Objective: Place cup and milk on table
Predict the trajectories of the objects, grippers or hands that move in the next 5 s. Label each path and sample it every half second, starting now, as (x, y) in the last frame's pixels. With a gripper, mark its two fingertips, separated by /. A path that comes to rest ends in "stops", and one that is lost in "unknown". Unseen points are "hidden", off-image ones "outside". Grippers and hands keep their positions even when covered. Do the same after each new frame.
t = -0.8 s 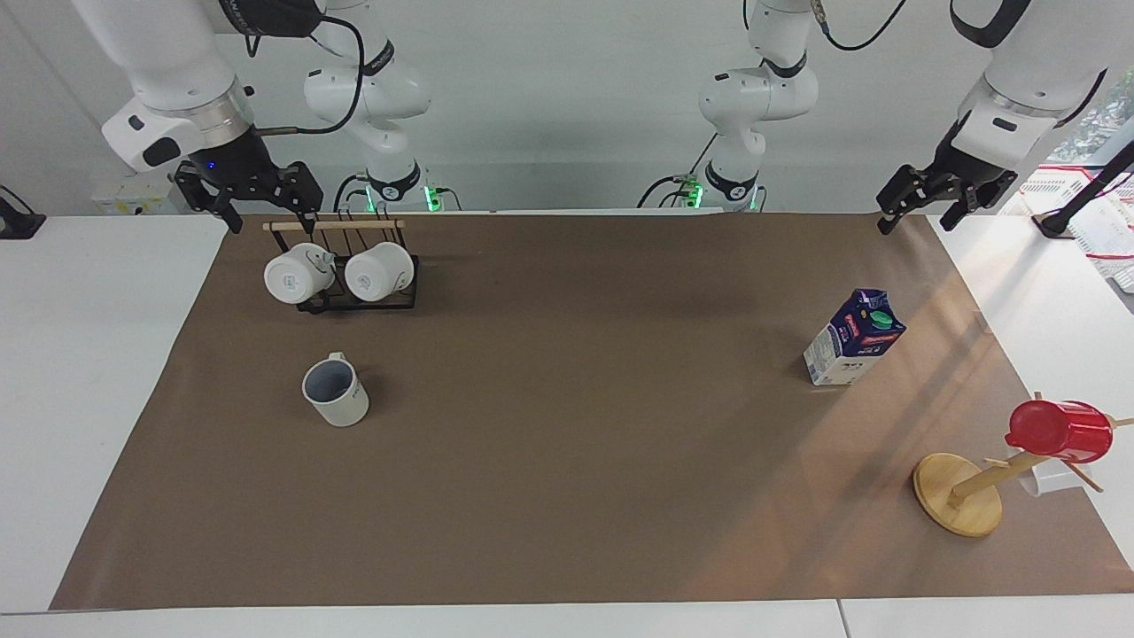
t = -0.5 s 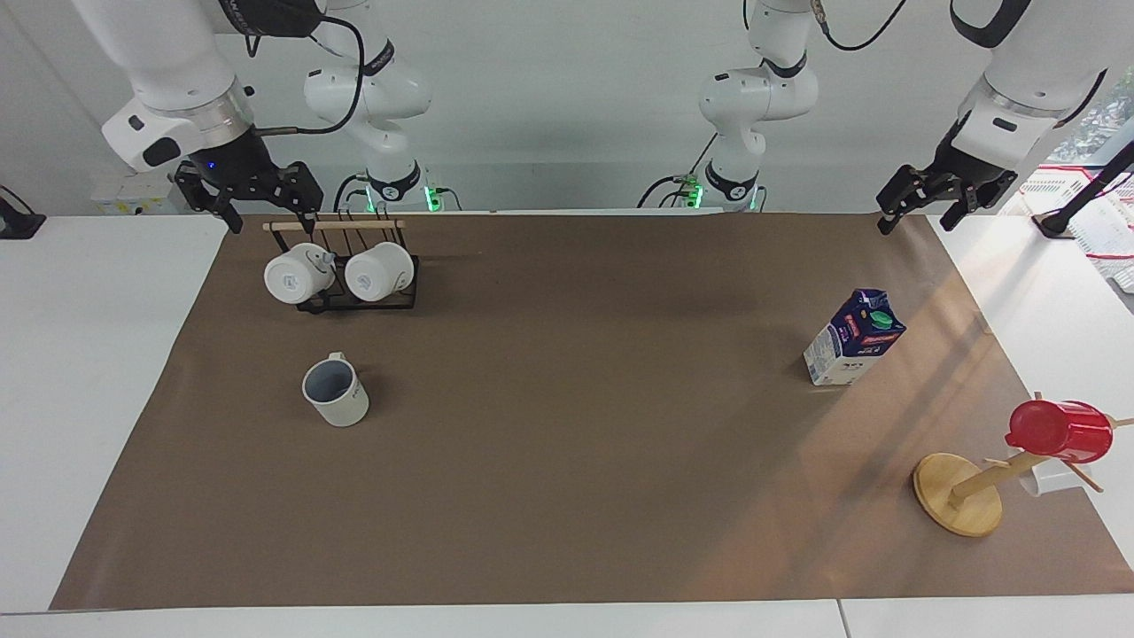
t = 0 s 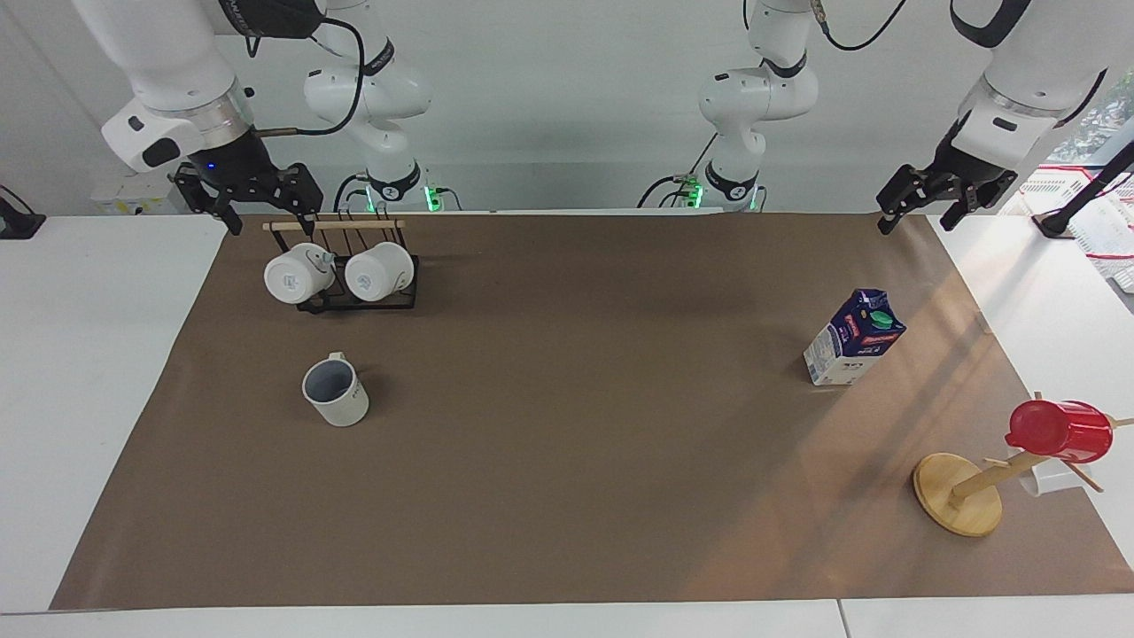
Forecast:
white mug with dark interior: (335, 390) (335, 390) (335, 390) (335, 390) (335, 390) (346, 381) (494, 368) (542, 363) (559, 365) stops
blue and white milk carton: (852, 340) (852, 340) (852, 340) (852, 340) (852, 340) (852, 340) (852, 340) (859, 344) (823, 340) (729, 336) (643, 350)
robot's left gripper: (887, 230)/(945, 226) (888, 230)/(945, 226) (890, 233)/(948, 229) (876, 277)/(932, 272) (852, 308)/(903, 303) (853, 321)/(902, 315) (851, 326)/(899, 320) (867, 330)/(888, 327) (845, 315)/(868, 312) (722, 309)/(745, 306) (633, 331)/(655, 326)
robot's right gripper: (240, 229)/(308, 230) (241, 274)/(307, 270) (244, 371)/(305, 354) (269, 399)/(325, 381) (298, 404)/(319, 396) (320, 390)/(322, 389) (473, 372)/(475, 371) (543, 362)/(545, 361) (538, 370)/(540, 369) (489, 358)/(530, 350) (332, 305)/(395, 307)

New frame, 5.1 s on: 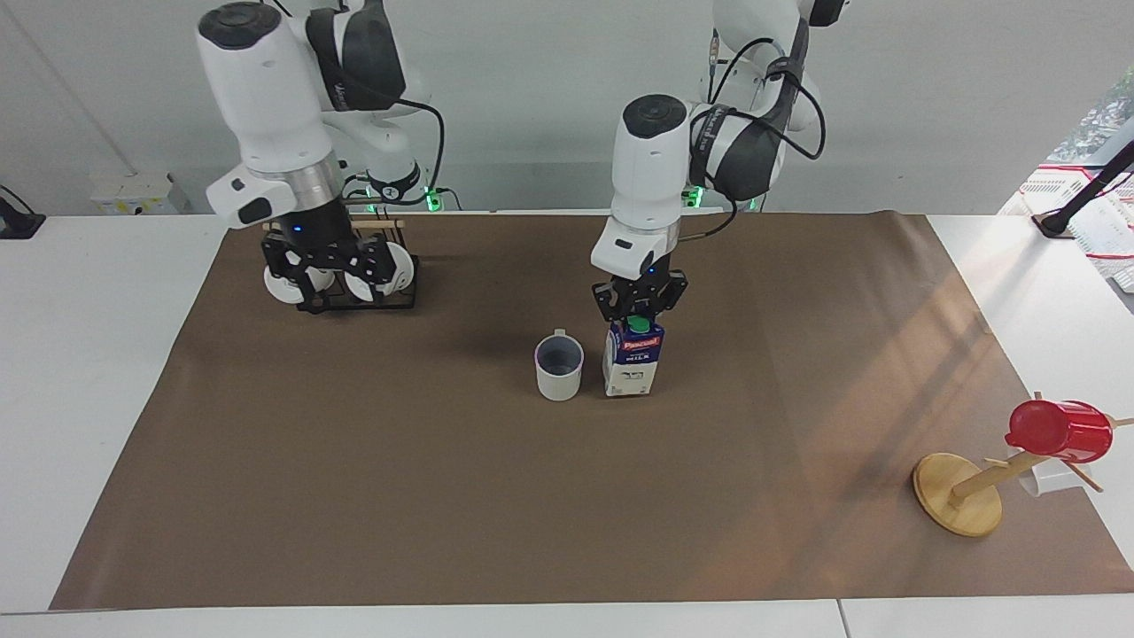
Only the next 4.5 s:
robot's left gripper: (623, 335)/(645, 331) (615, 343)/(637, 339) (612, 343)/(634, 338) (600, 341)/(646, 332) (638, 302)/(693, 290) (755, 294)/(811, 285) (869, 253)/(928, 250) (893, 234)/(952, 231) (887, 237)/(946, 234) (878, 239)/(937, 237)
robot's right gripper: (309, 296)/(373, 299) (224, 244)/(289, 250) (226, 248)/(293, 251) stops

